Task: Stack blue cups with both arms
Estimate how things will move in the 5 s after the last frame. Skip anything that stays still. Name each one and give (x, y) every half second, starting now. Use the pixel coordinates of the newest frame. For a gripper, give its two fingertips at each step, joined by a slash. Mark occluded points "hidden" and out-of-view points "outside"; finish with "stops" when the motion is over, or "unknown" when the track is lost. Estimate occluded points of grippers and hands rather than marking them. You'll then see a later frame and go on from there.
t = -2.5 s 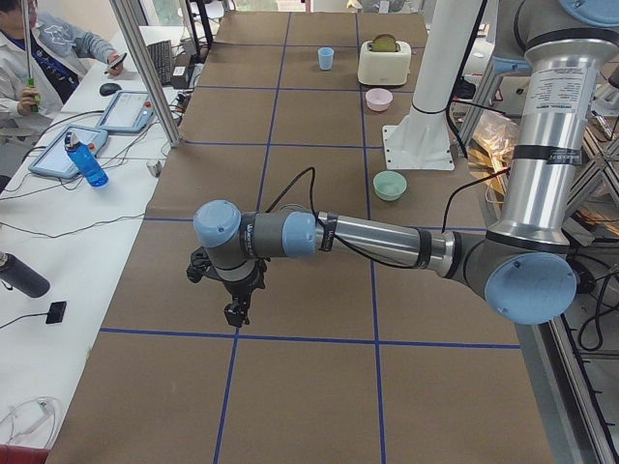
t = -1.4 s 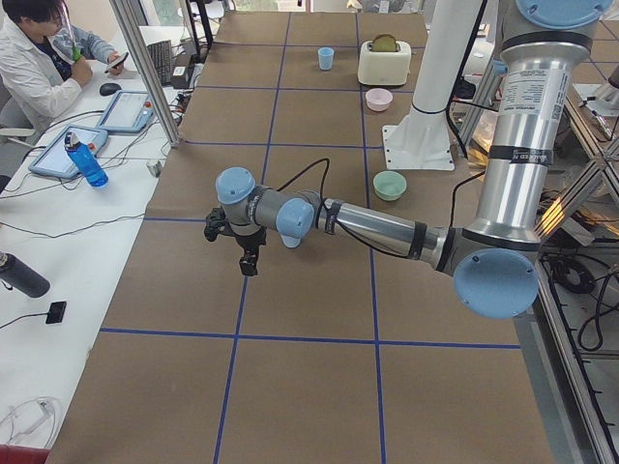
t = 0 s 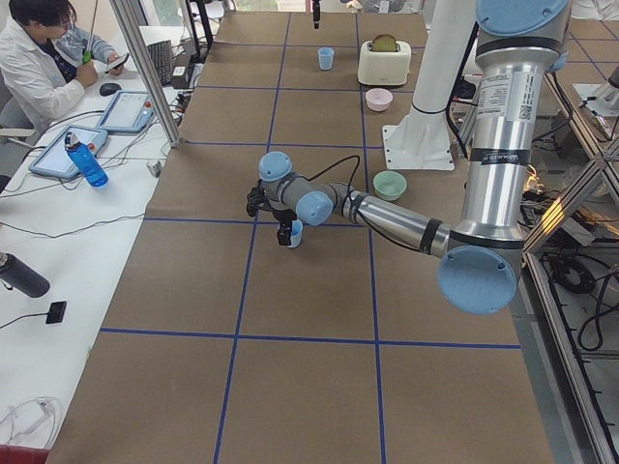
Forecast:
light blue cup: (292, 234) (293, 232) (293, 230) (294, 227) (284, 200) (285, 175) (289, 151) (291, 140) (293, 137) stops
robot's left gripper: (288, 244)/(294, 221) (290, 246)/(295, 228) (293, 246)/(297, 231) (294, 234)/(294, 233) (286, 207)/(286, 207) (283, 172)/(283, 172) (291, 151)/(291, 150) (293, 140)/(293, 139) stops
robot's right gripper: (316, 29)/(314, 22) (316, 30)/(315, 23) (317, 31)/(315, 25) (317, 32)/(315, 25) (318, 33)/(316, 27) (319, 37)/(317, 30) (320, 44)/(318, 36) (322, 47)/(319, 40) (324, 50)/(322, 43) (325, 52)/(323, 45) (324, 52)/(323, 49)

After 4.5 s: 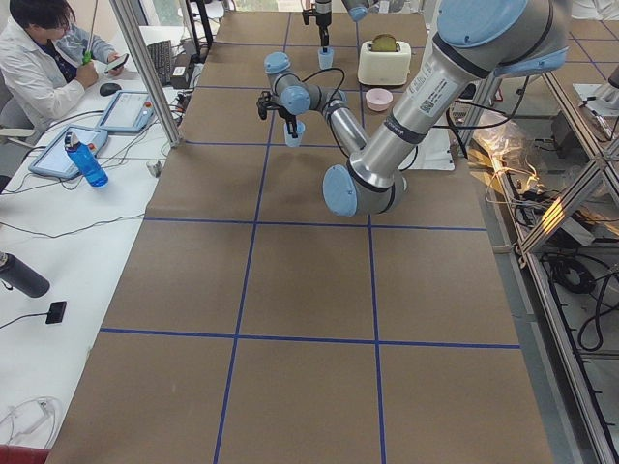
light blue cup: (326, 59) (326, 59) (325, 59) (324, 59) (321, 60) (317, 58) (310, 55) (304, 55) (298, 59) (295, 74) (291, 91)
robot's left gripper: (295, 137)/(295, 137) (296, 138)/(296, 138) (299, 137)/(299, 136) (300, 137)/(300, 137) (300, 138)/(300, 137) (299, 139)/(299, 138) (299, 139)/(299, 136) (298, 138)/(298, 134) (293, 141)/(293, 134) (285, 153)/(286, 145) (274, 175)/(277, 162)
robot's right gripper: (325, 52)/(322, 45) (324, 52)/(323, 49) (323, 52)/(323, 51) (322, 52)/(322, 51) (320, 52)/(320, 52) (314, 51)/(314, 51) (308, 48)/(308, 47) (302, 46)/(302, 46) (297, 51)/(297, 51) (294, 67)/(294, 66) (293, 84)/(293, 83)

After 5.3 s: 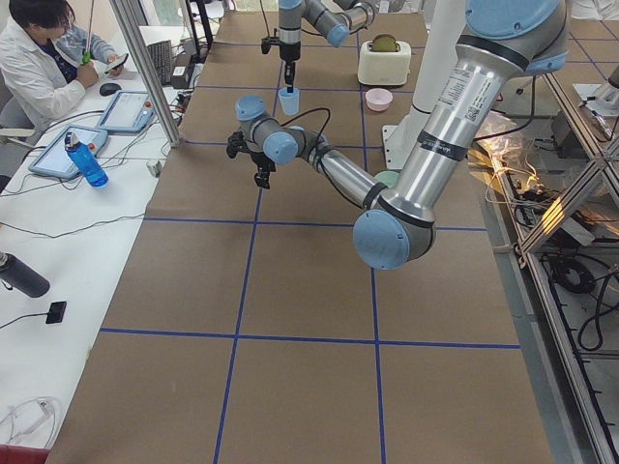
light blue cup: (289, 101) (290, 110) (290, 120) (292, 125) (293, 131) (295, 136) stops
robot's left gripper: (267, 187)/(273, 172) (264, 196)/(270, 180) (264, 197)/(271, 181) (264, 198)/(271, 181) (264, 198)/(271, 181) (264, 198)/(271, 182) (262, 198)/(269, 181) (255, 199)/(262, 179) (240, 208)/(249, 185) (229, 234)/(242, 209) (224, 271)/(237, 243)
robot's right gripper: (290, 94)/(290, 94) (289, 107)/(289, 106) (291, 113)/(291, 113) (292, 114)/(292, 114) (294, 115)/(294, 115) (294, 117)/(294, 114) (290, 116)/(291, 106) (269, 93)/(272, 85) (263, 66)/(266, 55) (272, 37)/(274, 27) (287, 17)/(286, 7)

